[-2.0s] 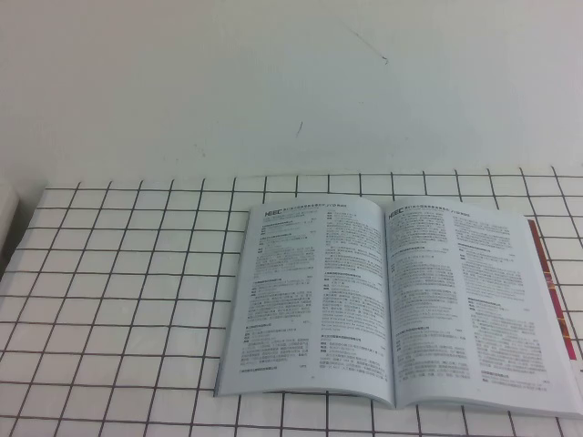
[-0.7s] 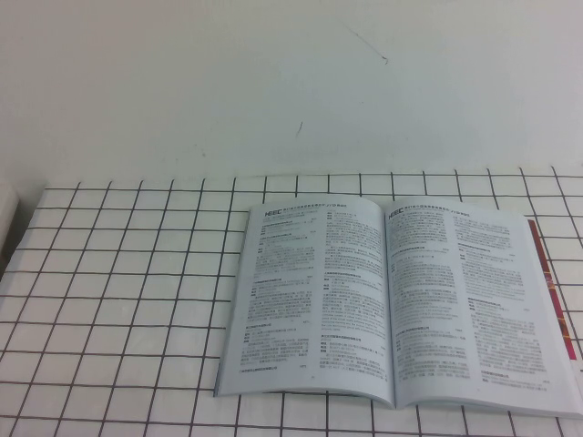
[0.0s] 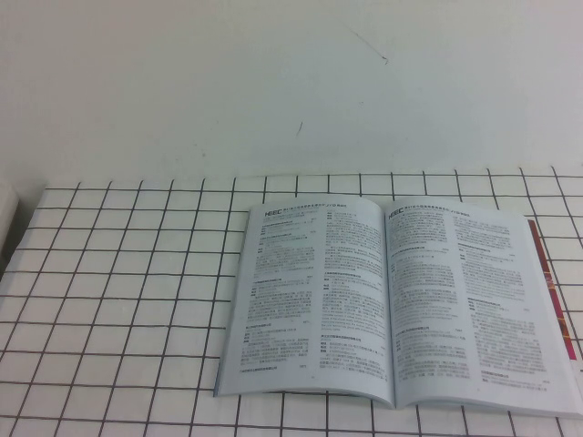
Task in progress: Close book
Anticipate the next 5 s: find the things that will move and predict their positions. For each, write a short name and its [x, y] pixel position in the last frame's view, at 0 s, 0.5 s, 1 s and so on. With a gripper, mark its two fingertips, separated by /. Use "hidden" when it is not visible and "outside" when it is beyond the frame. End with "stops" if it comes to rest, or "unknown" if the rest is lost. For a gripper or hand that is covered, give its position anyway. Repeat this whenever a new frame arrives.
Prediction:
paperback book: [392, 301] [392, 301] [392, 301] [392, 301] [392, 301] [392, 301] [394, 301] [404, 300] [415, 299] [427, 294] [442, 286]
left gripper: outside outside outside outside outside outside [218, 286]/[215, 273] [248, 293]/[246, 276] [277, 300]/[277, 280] [327, 281]/[330, 255] [370, 248]/[376, 214]
right gripper: outside outside outside outside outside outside [402, 283]/[397, 269] [411, 300]/[405, 287] [420, 317]/[414, 304] [444, 289]/[438, 276] [482, 212]/[477, 198]

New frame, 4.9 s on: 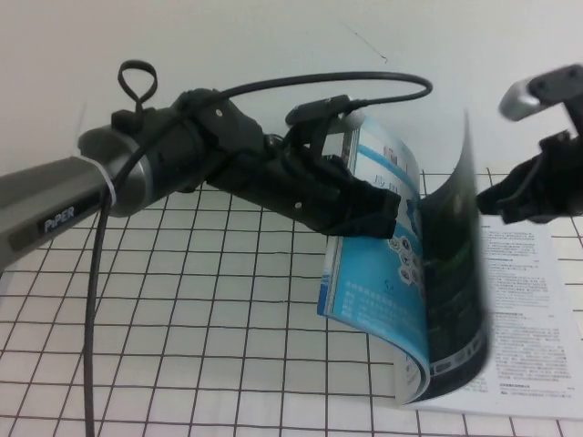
paperback book: [439, 284] [455, 293] [471, 302] [487, 310] stops
left gripper: [392, 235]/[399, 199] [285, 300]/[286, 274] [178, 366]/[174, 349] [71, 432]/[61, 423] outside outside outside outside outside outside outside

